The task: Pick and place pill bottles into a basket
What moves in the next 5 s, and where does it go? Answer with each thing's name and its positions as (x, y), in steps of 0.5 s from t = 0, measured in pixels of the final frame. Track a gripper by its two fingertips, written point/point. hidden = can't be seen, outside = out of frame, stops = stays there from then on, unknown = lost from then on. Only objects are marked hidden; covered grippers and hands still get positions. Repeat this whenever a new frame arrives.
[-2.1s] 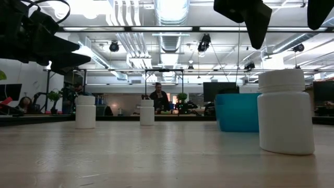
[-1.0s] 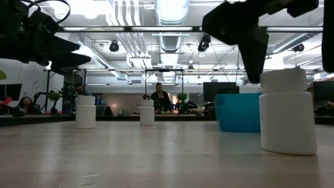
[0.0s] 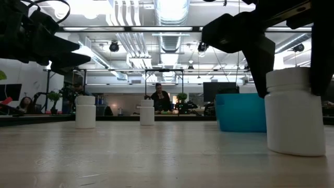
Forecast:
white pill bottle: (294, 112) (277, 110) (256, 66) (239, 44) (230, 55) (239, 72) (253, 89) (259, 97) (265, 104) (270, 110) (270, 110)
robot's right gripper: (308, 94)/(265, 97) (281, 95)/(255, 96) (267, 53)/(246, 59) (243, 29)/(231, 35) (232, 45)/(224, 48) (237, 65)/(231, 66) (253, 80)/(247, 81) (262, 97)/(255, 97) (264, 103)/(256, 103) (265, 102)/(254, 103) (258, 88)/(248, 89)

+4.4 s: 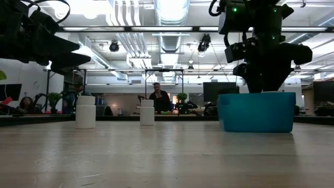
robot's right gripper: (265, 102)/(254, 103) (259, 92)/(249, 93) (249, 71)/(239, 74) (275, 33)/(255, 44) outside/(284, 25) outside/(323, 20) outside outside outside outside outside/(332, 69)

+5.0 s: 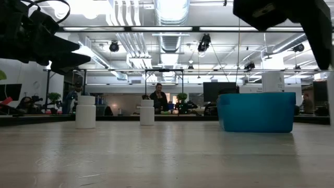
white pill bottle: hidden hidden (280, 32) (249, 41) (237, 49) (238, 57) (242, 67) (237, 83) (241, 100) hidden hidden
robot's right gripper: outside/(332, 69) outside/(294, 18) (288, 16)/(266, 25) (252, 26)/(239, 31) (238, 36)/(228, 40) (242, 54)/(232, 57) (243, 56)/(235, 58) (239, 71)/(230, 73) (242, 89)/(233, 89) (244, 103)/(235, 103) (239, 96)/(227, 97)

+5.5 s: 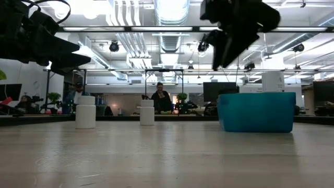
robot's left gripper: (89, 62)/(80, 53) (90, 56)/(81, 46) (91, 33)/(82, 18) (92, 37)/(83, 22) (93, 30)/(85, 17) (101, 30)/(95, 19) (109, 39)/(104, 32) (107, 48)/(102, 45) (100, 69)/(91, 65) (94, 86)/(83, 85) (94, 97)/(85, 98)
robot's right gripper: (224, 68)/(216, 70) (180, 0)/(176, 8) (189, 14)/(186, 17) (203, 15)/(201, 18) (216, 12)/(214, 15) outside/(233, 0) outside outside/(254, 1) outside outside/(255, 2) outside/(255, 3)

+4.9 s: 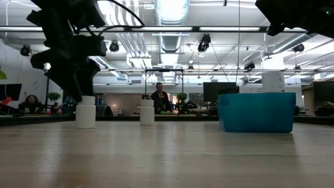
white pill bottle: (86, 112) (87, 112) (89, 111) (102, 100) (128, 69) (137, 46) (147, 23) (152, 9) hidden hidden hidden
robot's left gripper: (94, 96)/(84, 97) (97, 100)/(88, 102) (95, 105)/(90, 107) (107, 94)/(102, 94) (129, 67)/(127, 64) (147, 35)/(147, 27) (151, 19)/(151, 7) (149, 5)/outside outside outside outside
robot's right gripper: outside/(255, 3) outside/(255, 3) outside/(255, 3) outside/(255, 3) outside/(255, 4) outside/(253, 3) (228, 9)/(226, 11) (199, 12)/(200, 6) (189, 2)/outside outside outside

